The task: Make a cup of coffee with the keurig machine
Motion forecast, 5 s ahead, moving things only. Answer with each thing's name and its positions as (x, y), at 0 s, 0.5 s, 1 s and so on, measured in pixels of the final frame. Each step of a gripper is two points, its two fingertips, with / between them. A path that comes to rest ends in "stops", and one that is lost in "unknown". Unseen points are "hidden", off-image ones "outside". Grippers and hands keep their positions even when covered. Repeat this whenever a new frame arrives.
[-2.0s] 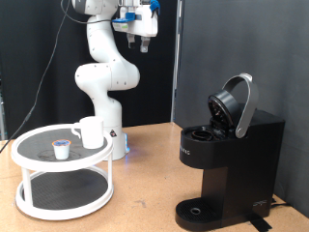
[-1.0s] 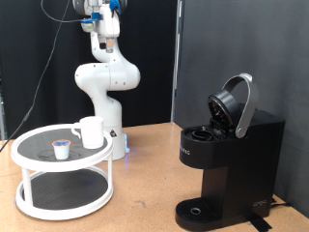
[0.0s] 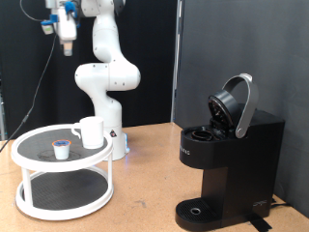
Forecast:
white coffee pod with orange and blue top: (62, 149) (62, 149) (62, 149) (62, 149) (62, 149) (62, 149) (62, 149) (61, 149) (60, 139) (57, 128) (68, 116)
gripper: (63, 51)/(66, 55) (57, 53)/(60, 57) (56, 76)/(57, 83) (57, 103)/(58, 110) (60, 120)/(61, 128) (62, 133)/(63, 142) (62, 140)/(65, 149) (63, 143)/(64, 151) (63, 144)/(64, 149) (60, 124)/(60, 129) (65, 116)/(67, 120)

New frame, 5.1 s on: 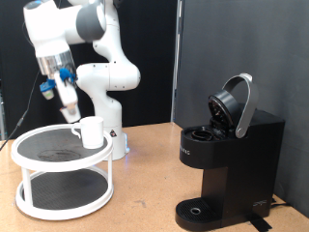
white coffee pod with orange and blue top: (70, 114) (94, 99) (117, 85) (129, 78) (147, 75) (163, 74) (177, 75) (183, 83) (189, 92) (194, 101) (196, 111)
gripper: (70, 111)/(72, 115) (87, 93)/(90, 96) (113, 83)/(116, 84) (128, 76)/(133, 77) (142, 74)/(146, 76) (163, 71)/(168, 73) (175, 70)/(180, 72) (178, 70)/(183, 71) (186, 84)/(192, 86) (191, 98)/(197, 101) (193, 112)/(199, 116)

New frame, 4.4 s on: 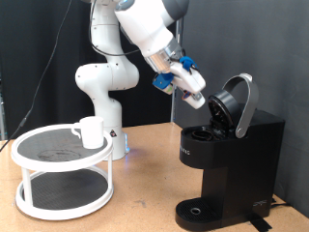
white coffee pod with orange and blue top: (194, 99) (196, 109) (198, 120) (200, 129) (200, 129) (201, 129) (202, 132) (203, 136) stops
gripper: (191, 95)/(197, 98) (193, 110)/(199, 113) (195, 120)/(201, 124) (197, 125)/(203, 130) (197, 121)/(209, 129) (192, 109)/(206, 117) (188, 113)/(201, 123) (185, 120)/(197, 129) (185, 111)/(196, 118) (187, 101)/(197, 105) (188, 72)/(198, 73)

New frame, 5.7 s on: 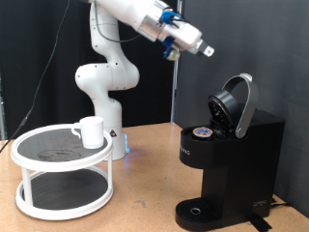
black Keurig lid with silver handle: (232, 105) (232, 105) (232, 105) (232, 105) (232, 105) (232, 105) (231, 105) (230, 105) (224, 108) (217, 114) (226, 108)
gripper: (204, 56)/(210, 55) (230, 47)/(239, 48) (250, 50)/(263, 51) (261, 55)/(278, 56) (263, 61)/(278, 62) (265, 65)/(271, 66) (262, 74)/(262, 74) (251, 76)/(251, 76) (233, 76)/(233, 76) (215, 91)/(215, 91) (208, 110)/(208, 110)

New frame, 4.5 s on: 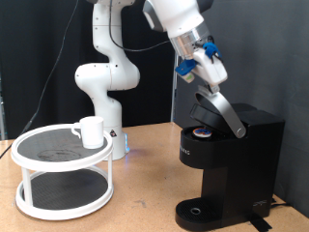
black Keurig lid with silver handle: (217, 114) (226, 108) (232, 105) stops
gripper: (215, 91)/(215, 91) (208, 110)/(208, 110) (221, 105)/(221, 105) (241, 69)/(241, 69) (256, 58)/(256, 58) (253, 55)/(253, 55) (250, 71)/(250, 71) (248, 72)/(248, 72) (242, 74)/(242, 74) (246, 60)/(246, 60) (250, 63)/(250, 63)

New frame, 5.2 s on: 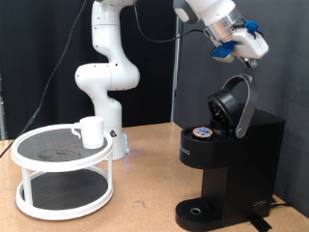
black Keurig lid with silver handle: (232, 105) (231, 105) (230, 105) (227, 106) (220, 110) (216, 116) (213, 122) (211, 128) stops
gripper: (252, 66)/(252, 66) (250, 73)/(250, 73) (248, 76)/(248, 76) (237, 74)/(237, 74) (220, 78)/(220, 78) (206, 87)/(206, 87) (197, 102)/(197, 102) (196, 121)/(196, 121) (196, 121)/(196, 121) (204, 115)/(204, 115) (206, 108)/(206, 108)

